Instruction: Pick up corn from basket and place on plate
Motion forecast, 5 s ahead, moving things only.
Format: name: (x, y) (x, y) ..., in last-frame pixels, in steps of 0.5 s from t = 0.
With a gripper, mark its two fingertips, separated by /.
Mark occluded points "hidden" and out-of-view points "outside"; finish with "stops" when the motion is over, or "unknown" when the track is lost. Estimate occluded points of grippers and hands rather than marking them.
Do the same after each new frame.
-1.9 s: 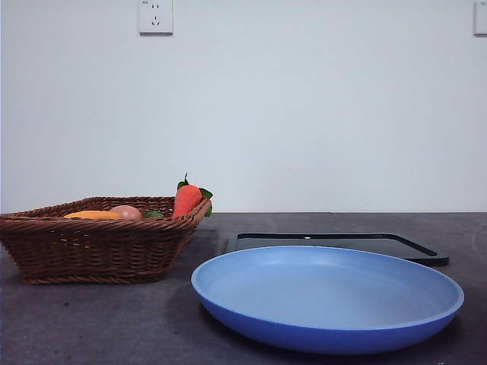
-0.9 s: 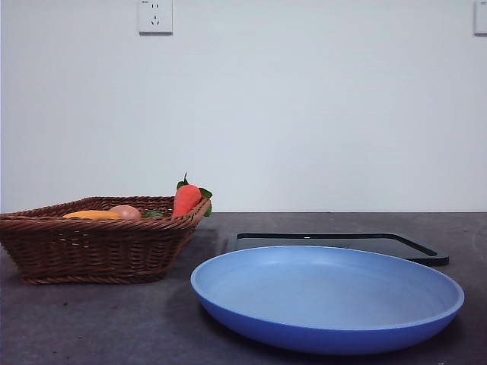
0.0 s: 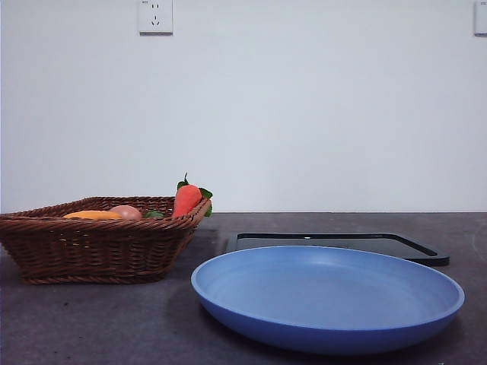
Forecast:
blue plate: (327, 300) (327, 300) (327, 300) (327, 300) (327, 300) (317, 293) (310, 200) (318, 94) (323, 95) (326, 96) (320, 106)
orange-yellow corn cob: (91, 227) (91, 227) (91, 227) (91, 227) (91, 227) (91, 227) (91, 227) (91, 227) (90, 227) (88, 219) (97, 148)
left gripper: outside outside outside outside outside outside (6, 71)/(34, 63) (49, 151)/(96, 143) (61, 206)/(102, 201) (70, 224)/(104, 221) (79, 146)/(121, 147)
right gripper: outside outside outside (407, 206)/(441, 223) (390, 275)/(415, 280) (398, 274)/(409, 274) (383, 174)/(393, 173) (389, 79)/(398, 79) (393, 80)/(402, 80) (396, 80)/(405, 80) (391, 91)/(400, 90)

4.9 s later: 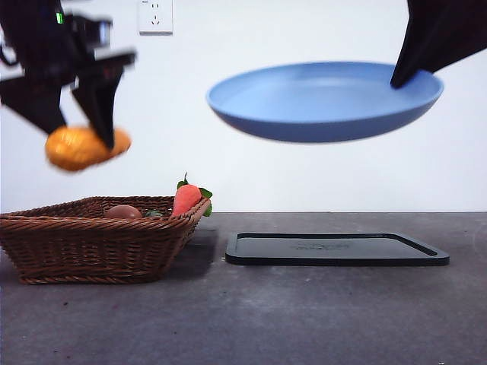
blue plate: (325, 102) (288, 137) (262, 162) (271, 163) (300, 179) (318, 218) (325, 232) stops
orange-yellow corn cob: (87, 148) (172, 144) (235, 142) (257, 143) (317, 162) (325, 205) (334, 224) (337, 227) stops
left gripper: (68, 146)/(110, 148) (152, 144)/(197, 143) (210, 145)/(262, 142) (209, 128)/(266, 116) (219, 64)/(263, 27) outside outside outside outside outside outside
right gripper: (395, 86)/(404, 85) (362, 125)/(370, 126) (340, 153)/(347, 155) (350, 153)/(357, 157) (375, 172)/(381, 177) (379, 215)/(384, 220) (383, 230)/(394, 235) (393, 164)/(416, 175) (388, 81)/(449, 59) (356, 44)/(440, 0) (320, 30)/(402, 0)

